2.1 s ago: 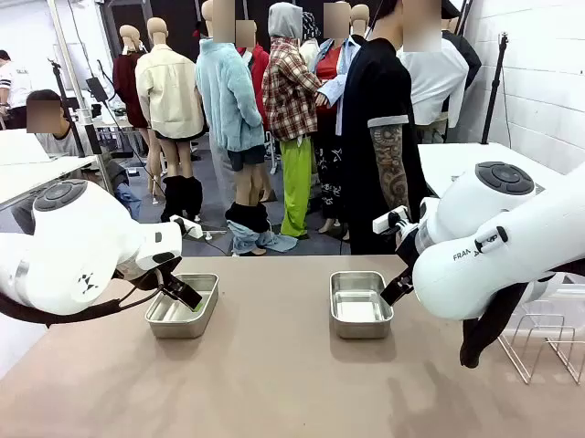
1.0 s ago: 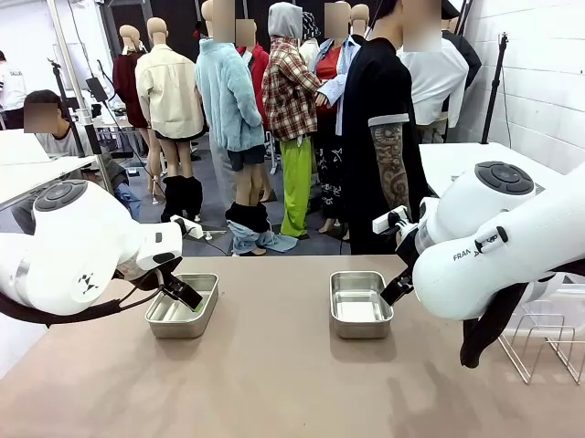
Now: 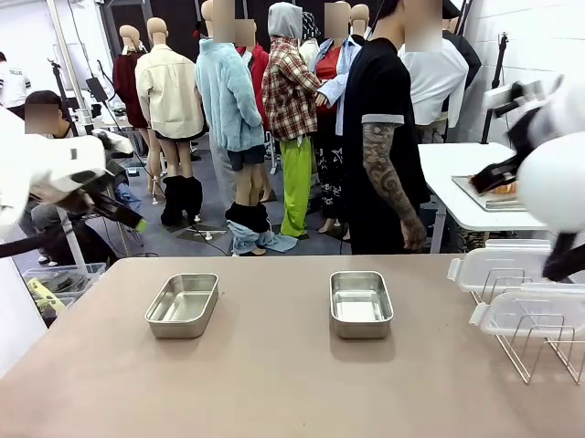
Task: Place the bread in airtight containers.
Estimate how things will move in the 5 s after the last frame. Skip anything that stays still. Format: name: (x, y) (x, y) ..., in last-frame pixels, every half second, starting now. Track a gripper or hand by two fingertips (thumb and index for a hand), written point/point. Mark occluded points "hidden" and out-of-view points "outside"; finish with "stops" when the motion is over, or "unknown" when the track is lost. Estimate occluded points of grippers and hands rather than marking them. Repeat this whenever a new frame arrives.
perforated metal tray: (510, 193) (510, 193) (510, 193) (489, 183) (429, 184) (347, 197) (293, 208) (276, 217) (272, 222) stops
golden croissant: (500, 187) (500, 187) (500, 187) (482, 175) (429, 174) (348, 190) (300, 203) (285, 212) (281, 217) stops
golden croissant: (488, 178) (488, 178) (488, 178) (477, 169) (443, 168) (376, 184) (333, 199) (318, 208) (315, 213) stops
metal tongs: (517, 202) (517, 202) (517, 202) (488, 191) (399, 187) (296, 194) (244, 203) (228, 210) (224, 214) stops
hand on the left: (423, 243)/(416, 251) (472, 225)/(463, 234) (520, 208)/(511, 218) (490, 188)/(484, 203) (395, 180)/(388, 199) (285, 185)/(272, 205) (237, 193)/(222, 211) (223, 199)/(208, 216) (219, 203)/(204, 221) stops
hand on the right: outside outside outside (480, 150)/(474, 163) (459, 145)/(458, 165) (401, 161)/(406, 185) (359, 178)/(366, 203) (342, 186)/(350, 213) (337, 189)/(346, 218) stops
robot's left gripper: (141, 227)/(111, 211) (93, 226)/(62, 214) (95, 227)/(65, 214) (94, 227)/(64, 214) (94, 227)/(64, 214) (94, 227)/(64, 214) (94, 227)/(64, 214) (94, 227)/(64, 214) (94, 227)/(64, 214) (94, 227)/(64, 214) (111, 217)/(80, 204)
robot's right gripper: (530, 178)/(483, 192) outside outside outside outside outside outside outside outside outside outside

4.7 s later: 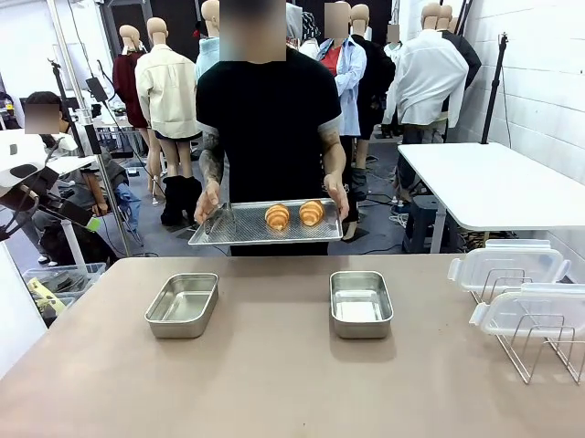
perforated metal tray: (268, 222) (272, 219) (279, 217) stops
golden croissant: (277, 217) (282, 214) (288, 213) stops
golden croissant: (312, 213) (315, 211) (322, 210) (326, 211) stops
metal tongs: (221, 215) (225, 213) (232, 210) stops
hand on the left: (215, 203)/(199, 222) (219, 201)/(204, 219) (227, 198)/(212, 216) (231, 198)/(216, 216) stops
hand on the right: (334, 190)/(344, 218) (339, 188)/(347, 216) (346, 188)/(353, 216) stops
robot's left gripper: (94, 227)/(64, 214) (131, 214)/(98, 199) (138, 243)/(101, 234) (145, 246)/(107, 247) (149, 270)/(111, 273) (150, 281)/(112, 283) (157, 294)/(120, 293) (162, 305)/(126, 304) (171, 309)/(136, 308) (169, 312)/(146, 312) (163, 312)/(157, 312)
robot's right gripper: outside outside/(543, 188) (492, 222)/(443, 224) (473, 239)/(426, 239) (460, 245)/(415, 246) (407, 270)/(368, 271) (407, 285)/(369, 284) (406, 295)/(369, 296) (407, 304)/(372, 305) (399, 307)/(376, 308) (389, 305)/(385, 305)

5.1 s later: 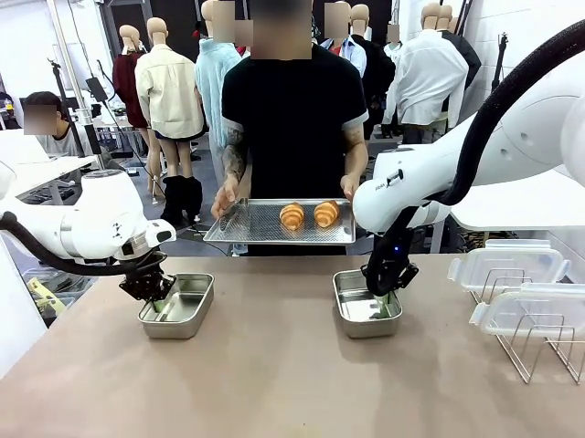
stainless steel container: (176, 306) (175, 305) (176, 308) (176, 308) (186, 278) stops
stainless steel container: (367, 303) (367, 302) (367, 302) (367, 302) (367, 269) (371, 258) stops
golden croissant: (292, 216) (291, 216) (290, 217) (290, 218) (290, 219) (289, 216) (287, 214) (285, 213) (276, 213) (246, 194) (210, 233)
metal tongs: (235, 214) (235, 213) (233, 214) (233, 214) (233, 215) (232, 214) (238, 199) (250, 185) (268, 189) (243, 178) (212, 208)
hand on the left: (231, 201)/(217, 218) (231, 200)/(217, 218) (230, 201)/(216, 218) (229, 202)/(215, 219) (230, 203)/(216, 220) (230, 202)/(215, 219) (241, 192)/(223, 203) (257, 181)/(238, 188) (271, 180)/(254, 189) (249, 167)/(232, 175) (224, 192)/(202, 195)
hand on the right: (348, 191)/(356, 219) (347, 191)/(356, 219) (346, 192)/(355, 220) (346, 192)/(355, 220) (346, 193)/(355, 224) (352, 200)/(356, 222) (350, 206)/(356, 221) (347, 213)/(355, 221) (344, 216)/(353, 223) (347, 217)/(356, 223) (349, 214)/(356, 220)
robot's left gripper: (161, 312)/(159, 312) (160, 313)/(159, 313) (160, 314)/(159, 314) (160, 314)/(160, 314) (168, 285)/(167, 285) (165, 279)/(164, 279) stops
robot's right gripper: (388, 303)/(386, 303) (389, 303)/(388, 303) (388, 302)/(386, 302) (388, 302)/(386, 302) (389, 275)/(387, 275) (393, 263)/(392, 262) stops

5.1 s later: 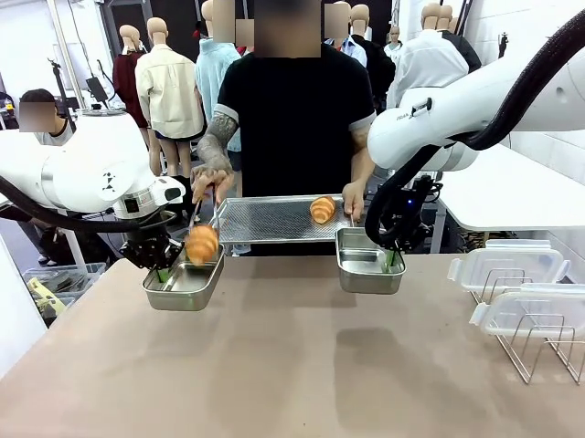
stainless steel container: (184, 276) (184, 276) (184, 276) (184, 276) (184, 276) (184, 276) (184, 276) (184, 276) (180, 282) (167, 296) (165, 304)
perforated metal tray: (279, 220) (281, 221) (282, 219) (275, 214) (269, 213) (265, 215) (269, 214) stops
golden croissant: (202, 244) (192, 275) (193, 276) (193, 276) (193, 276) (193, 276) (193, 276) (193, 277) (188, 283) (176, 298) (174, 305)
golden croissant: (323, 210) (324, 211) (326, 209) (319, 204) (313, 204) (309, 207) (313, 206) stops
metal tongs: (205, 216) (197, 240) (216, 186) (232, 196) (233, 203) (230, 205) (235, 205) (241, 201) stops
hand on the left: (219, 199)/(196, 201) (214, 221)/(186, 226) (225, 177)/(202, 191) (233, 188)/(219, 200) (233, 194)/(220, 206) (229, 197)/(216, 208) (232, 196)/(219, 208) (240, 193)/(226, 205) stops
hand on the right: (349, 213)/(356, 220) (350, 213)/(358, 219) (352, 210)/(360, 217) (345, 206)/(352, 213) (338, 206)/(345, 213) (334, 209)/(341, 216) (339, 207)/(346, 214) stops
robot's left gripper: (165, 281)/(164, 281) (165, 281)/(164, 281) (165, 281)/(164, 281) (165, 281)/(164, 281) (165, 281)/(164, 281) (165, 281)/(164, 281) (165, 281)/(164, 281) (165, 281)/(164, 281) (161, 287)/(160, 287) (147, 303)/(146, 303) (145, 318)/(144, 318)

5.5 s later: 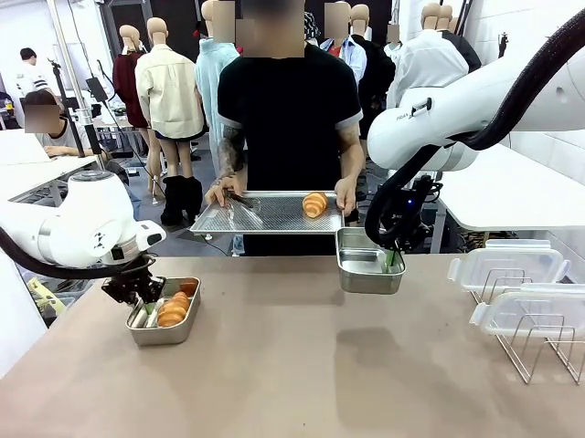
perforated metal tray: (270, 213) (270, 213) (270, 213) (270, 213) (270, 213) (269, 212) (261, 219) (261, 220) (276, 215) (284, 213) (287, 214)
golden croissant: (314, 204) (315, 205) (315, 205) (315, 205) (315, 205) (315, 204) (305, 209) (305, 209) (326, 211) (343, 229) (356, 257)
metal tongs: (238, 202) (238, 202) (238, 202) (238, 202) (238, 202) (235, 198) (281, 177) (291, 190) (306, 190) (313, 192) (316, 195)
hand on the left: (237, 193)/(222, 204) (237, 193)/(222, 204) (238, 193)/(223, 204) (238, 193)/(223, 204) (238, 193)/(223, 204) (238, 191)/(224, 201) (279, 166)/(265, 179) (287, 175)/(275, 187) (298, 174)/(284, 188) (305, 175)/(289, 189) (310, 179)/(292, 192)
hand on the right: (340, 206)/(347, 214) (341, 206)/(348, 215) (342, 207)/(348, 215) (342, 207)/(348, 215) (341, 207)/(348, 215) (342, 206)/(348, 214) (333, 209)/(340, 217) (332, 209)/(339, 216) (344, 205)/(352, 212) (351, 204)/(358, 210) (354, 204)/(360, 210)
robot's left gripper: (150, 314)/(140, 314) (148, 284)/(119, 283) (102, 249)/(60, 245) (70, 243)/(27, 241) (76, 242)/(33, 240) stops

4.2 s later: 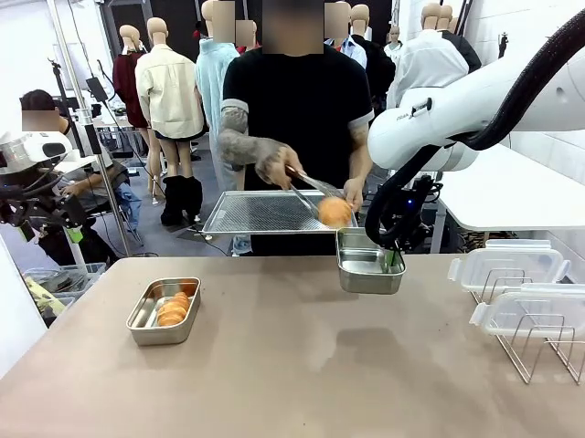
stainless steel container: (370, 260) (370, 260) (370, 260) (370, 260) (370, 260) (370, 260) (370, 262) (369, 275) (367, 291) (365, 295) (365, 296)
perforated metal tray: (282, 213) (285, 214) (287, 213) (280, 212) (274, 211) (269, 210) (272, 209) stops
golden croissant: (335, 212) (348, 240) (356, 257) (356, 257) (356, 257) (356, 257) (356, 260) (356, 272) (354, 288) (353, 293) (353, 294)
metal tongs: (312, 191) (315, 194) (272, 176) (258, 185) (243, 194) (234, 200) (239, 200) (245, 200) stops
hand on the left: (303, 173)/(287, 188) (307, 177)/(290, 190) (269, 162)/(253, 179) (255, 174)/(241, 189) (241, 185)/(228, 199) (233, 191)/(220, 204) (238, 191)/(223, 203) (242, 190)/(227, 201) (245, 189)/(230, 200) (251, 192)/(233, 200) (249, 191)/(230, 199)
hand on the right: (349, 203)/(356, 211) (352, 204)/(359, 210) (354, 203)/(361, 209) (348, 203)/(355, 210) (342, 203)/(349, 210) (337, 203)/(345, 210) (340, 201)/(347, 209) (346, 202)/(352, 210) stops
robot's right gripper: (391, 265)/(390, 265) (391, 265)/(390, 265) (391, 265)/(390, 265) (391, 265)/(390, 265) (391, 265)/(390, 265) (391, 265)/(390, 265) (391, 265)/(390, 265) (393, 278)/(392, 278) (388, 292)/(387, 291) (387, 298)/(386, 298) (387, 299)/(383, 299)

